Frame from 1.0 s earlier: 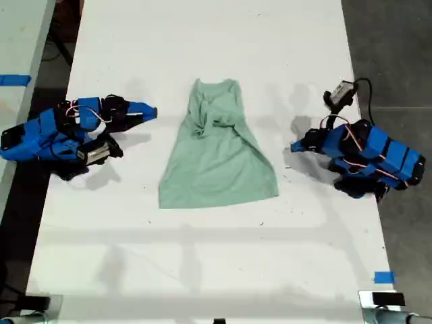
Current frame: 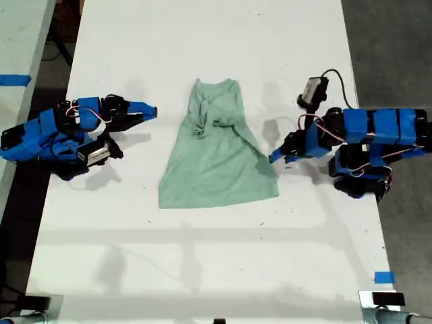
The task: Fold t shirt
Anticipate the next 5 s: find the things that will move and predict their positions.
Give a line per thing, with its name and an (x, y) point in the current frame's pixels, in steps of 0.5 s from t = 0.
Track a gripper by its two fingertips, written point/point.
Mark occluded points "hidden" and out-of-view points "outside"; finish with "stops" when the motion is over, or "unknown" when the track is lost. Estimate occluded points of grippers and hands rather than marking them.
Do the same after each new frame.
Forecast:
robot's right gripper: (284, 161)/(274, 159) (278, 173)/(264, 172) (279, 171)/(269, 170) (279, 172)/(273, 171) (277, 168)/(276, 168) (246, 170)/(245, 170) (230, 178)/(218, 180) (255, 156)/(243, 156) (293, 160)/(291, 160) stops

